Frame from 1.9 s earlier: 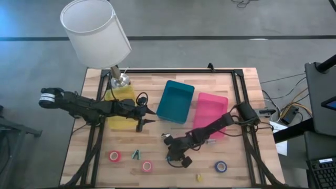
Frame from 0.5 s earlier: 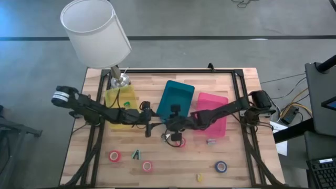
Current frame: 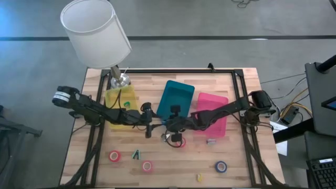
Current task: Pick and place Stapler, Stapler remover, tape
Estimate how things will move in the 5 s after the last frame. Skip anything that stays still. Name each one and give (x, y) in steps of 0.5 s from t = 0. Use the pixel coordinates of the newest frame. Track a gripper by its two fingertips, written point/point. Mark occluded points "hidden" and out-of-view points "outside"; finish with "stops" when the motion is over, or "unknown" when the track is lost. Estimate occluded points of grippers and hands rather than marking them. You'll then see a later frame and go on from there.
small blue stapler: (164, 122) (164, 122) (164, 122) (165, 121) (164, 121) (163, 121) (149, 114) (131, 108) (130, 113) (129, 114) hidden
robot's left gripper: (163, 117)/(163, 123) (163, 119)/(163, 122) (163, 119)/(163, 122) (163, 119)/(163, 122) (163, 120)/(163, 123) (162, 120)/(162, 123) (147, 112)/(147, 114) (126, 108)/(127, 110) (127, 112)/(129, 115) (129, 110)/(132, 114) (143, 109)/(144, 115)
robot's right gripper: (164, 124)/(164, 121) (164, 123)/(164, 121) (164, 123)/(164, 121) (164, 125)/(164, 120) (165, 124)/(165, 118) (168, 124)/(168, 119) (168, 124)/(168, 119) (168, 125)/(168, 119) (168, 127)/(168, 120) (167, 133)/(167, 127) (167, 133)/(167, 127)

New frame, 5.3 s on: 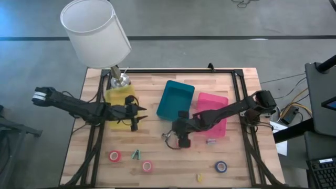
small yellow stapler: (199, 178) (199, 178) hidden hidden hidden hidden hidden hidden (162, 120) (161, 120) (160, 119)
robot's left gripper: (146, 109)/(147, 115) (151, 109)/(152, 115) (152, 108)/(153, 114) (152, 108)/(153, 114) (152, 107)/(153, 113) (152, 107)/(153, 113) (152, 107)/(153, 113) (153, 109)/(154, 115) (158, 115)/(158, 121) (160, 112)/(161, 118) (161, 115)/(161, 121)
robot's right gripper: (175, 135)/(175, 130) (195, 169)/(192, 164) (201, 176)/(197, 170) (201, 182)/(197, 177) (200, 177)/(196, 172) (200, 176)/(197, 171) (202, 174)/(200, 171) (191, 160)/(190, 158) (163, 125)/(163, 122) (158, 117)/(158, 114) (157, 121)/(157, 119)

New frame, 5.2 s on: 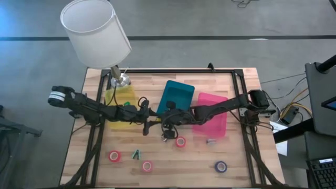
small yellow stapler: (159, 119) (159, 119) (159, 118) (159, 118) (159, 118) (158, 115) (149, 110) (135, 106) hidden hidden (122, 105)
robot's left gripper: (161, 115)/(161, 122) (161, 116)/(161, 122) (162, 117)/(162, 123) (162, 119)/(162, 121) (162, 119)/(162, 121) (162, 117)/(162, 120) (156, 109)/(156, 111) (126, 104)/(128, 105) (117, 104)/(119, 105) stops
robot's right gripper: (157, 121)/(157, 118) (156, 119)/(156, 116) (156, 119)/(156, 116) (156, 119)/(156, 116) (156, 120)/(157, 115) (159, 120)/(160, 113) (168, 121)/(170, 115) stops

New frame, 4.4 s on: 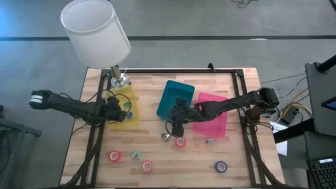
robot's left gripper: (117, 104)/(119, 106) (120, 103)/(122, 105) (119, 98)/(125, 102) (138, 96)/(141, 102) (144, 98)/(146, 105) (146, 101)/(149, 107) stops
robot's right gripper: (167, 121)/(168, 115) (167, 121)/(167, 115) (169, 122)/(170, 116) (170, 132)/(170, 126) (171, 138)/(170, 133) (169, 141)/(168, 136) (166, 143)/(165, 138) (168, 142)/(167, 138) (168, 140)/(167, 139) (165, 140)/(164, 138) (166, 133)/(165, 132)

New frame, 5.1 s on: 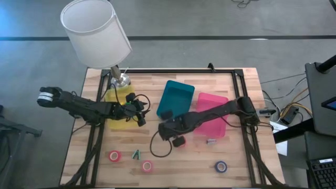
robot's left gripper: (147, 103)/(150, 109) (147, 103)/(150, 109) (147, 103)/(150, 109) (147, 103)/(150, 109) (150, 110)/(151, 117) (151, 131)/(150, 138) (135, 142)/(139, 148) (131, 150)/(135, 155) (130, 151)/(134, 156) (132, 152)/(136, 157) (135, 146)/(138, 151)
robot's right gripper: (167, 130)/(166, 128) (171, 106)/(171, 104) (172, 98)/(172, 97) (170, 99)/(170, 95) (171, 109)/(172, 104) (176, 123)/(175, 117) (182, 120)/(181, 114) (185, 119)/(184, 113) stops

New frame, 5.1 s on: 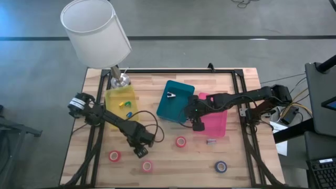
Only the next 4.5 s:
robot's left gripper: (135, 145)/(138, 150) (140, 144)/(141, 146) (152, 129)/(153, 132) (165, 107)/(166, 109) (165, 105)/(165, 107) (164, 101)/(166, 107) (173, 99)/(174, 106) (174, 105)/(175, 111) stops
robot's right gripper: (187, 120)/(186, 114) (187, 120)/(186, 114) (187, 120)/(186, 114) (198, 123)/(198, 117) (199, 124)/(199, 118) (199, 128)/(199, 122) (201, 138)/(201, 132) (207, 144)/(208, 139) (210, 146)/(213, 141) (212, 138)/(214, 133)

